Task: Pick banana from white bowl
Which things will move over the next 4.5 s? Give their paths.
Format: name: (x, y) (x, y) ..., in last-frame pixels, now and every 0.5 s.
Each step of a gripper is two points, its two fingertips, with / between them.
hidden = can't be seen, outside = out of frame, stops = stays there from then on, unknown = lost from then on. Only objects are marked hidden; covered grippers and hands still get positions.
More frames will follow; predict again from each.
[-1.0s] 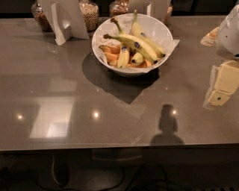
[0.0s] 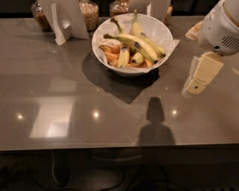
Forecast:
robot gripper with beige fingers: (186, 95)/(187, 35) (159, 76)/(169, 24) (141, 59)/(151, 20) (128, 48)/(137, 21) (123, 47)/(132, 25) (123, 50)/(131, 31) (127, 51)/(133, 37) (129, 51)/(134, 41) (129, 50)/(133, 40) (129, 45)/(133, 35)

